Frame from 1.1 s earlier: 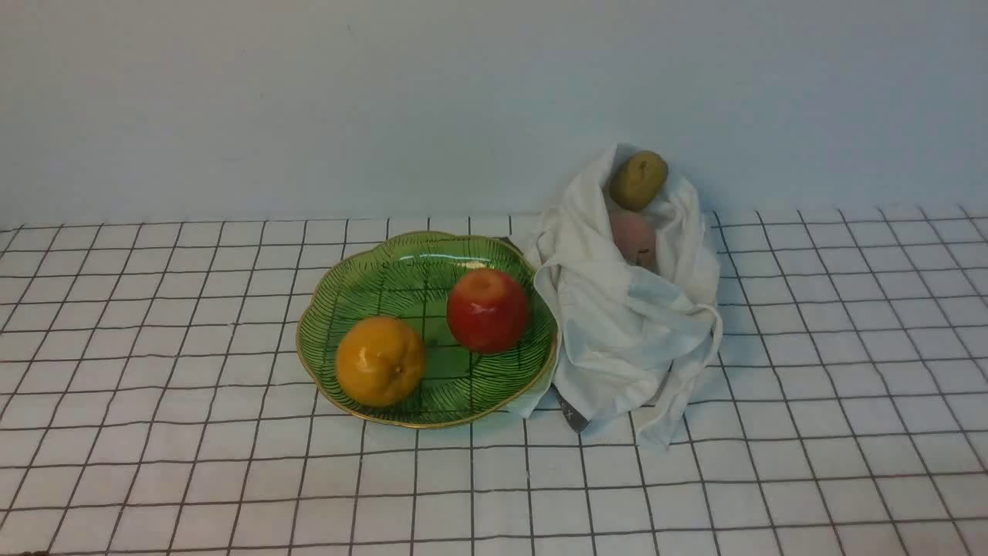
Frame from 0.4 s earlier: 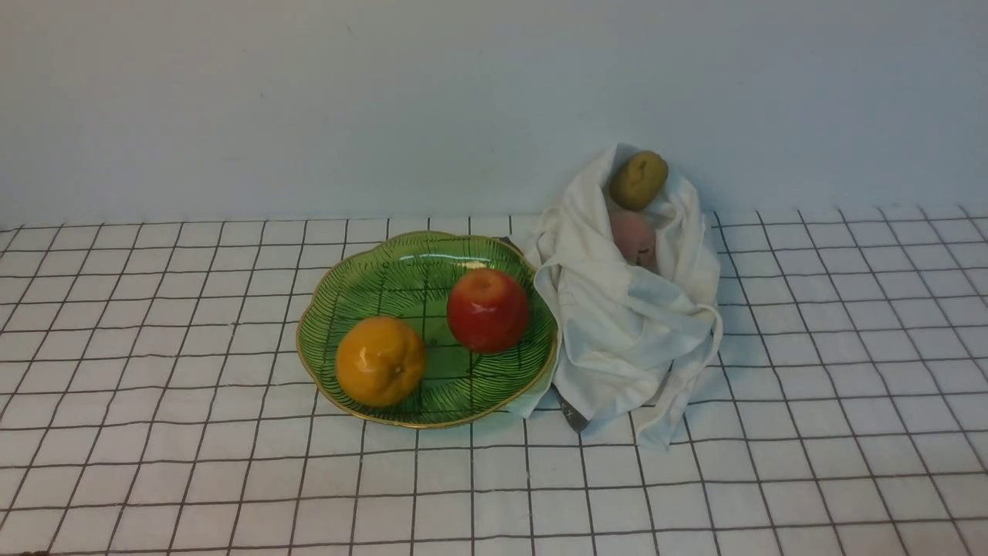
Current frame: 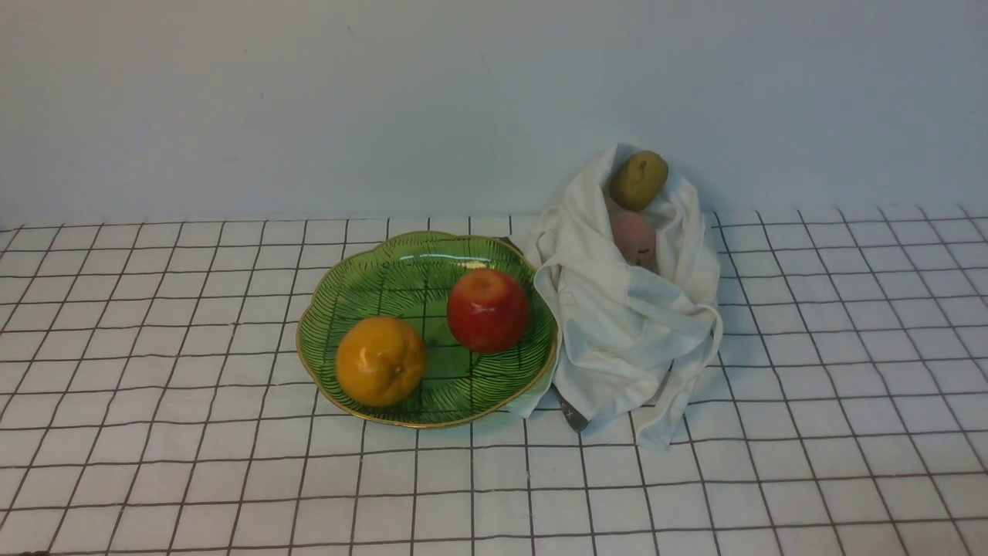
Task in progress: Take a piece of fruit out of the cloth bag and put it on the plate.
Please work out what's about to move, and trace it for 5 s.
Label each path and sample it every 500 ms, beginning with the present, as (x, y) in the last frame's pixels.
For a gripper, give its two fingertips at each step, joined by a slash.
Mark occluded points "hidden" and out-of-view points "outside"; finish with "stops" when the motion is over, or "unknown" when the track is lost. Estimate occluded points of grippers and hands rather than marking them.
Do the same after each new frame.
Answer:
brown kiwi: (638, 181) (638, 181) (638, 181) (638, 181) (638, 181) (638, 181) (637, 181) (635, 181) (638, 150) (595, 161) (476, 330)
robot's right gripper: outside outside outside outside (860, 260)/(885, 263) (665, 164)/(720, 170) (631, 158)/(680, 168) (630, 169)/(672, 180) (643, 142)/(672, 149) (589, 108)/(615, 113) (454, 296)/(506, 268)

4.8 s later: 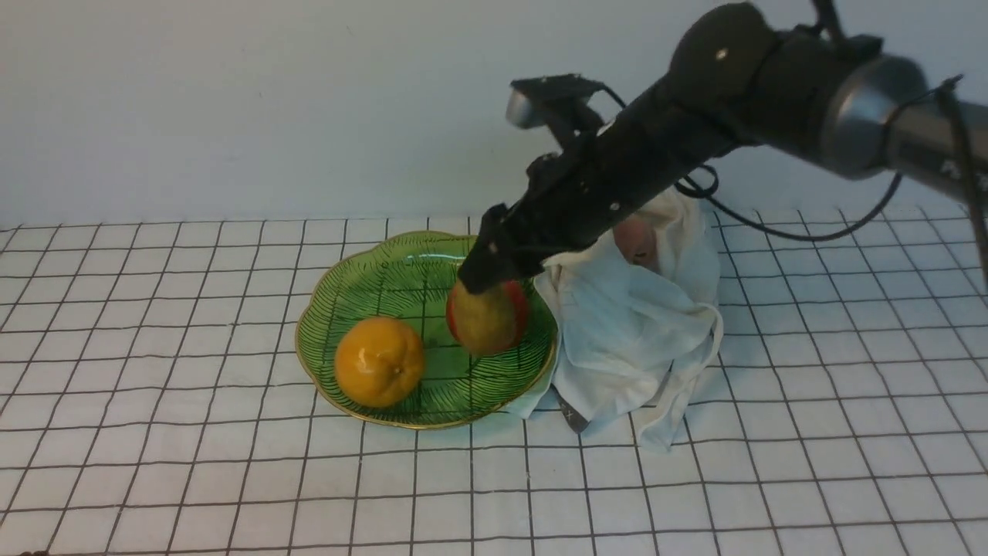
brown kiwi: (485, 317) (459, 357) stops
robot's right gripper: (470, 278)/(507, 259) (475, 211)/(535, 188) (808, 3)/(810, 2) outside outside outside outside outside stops

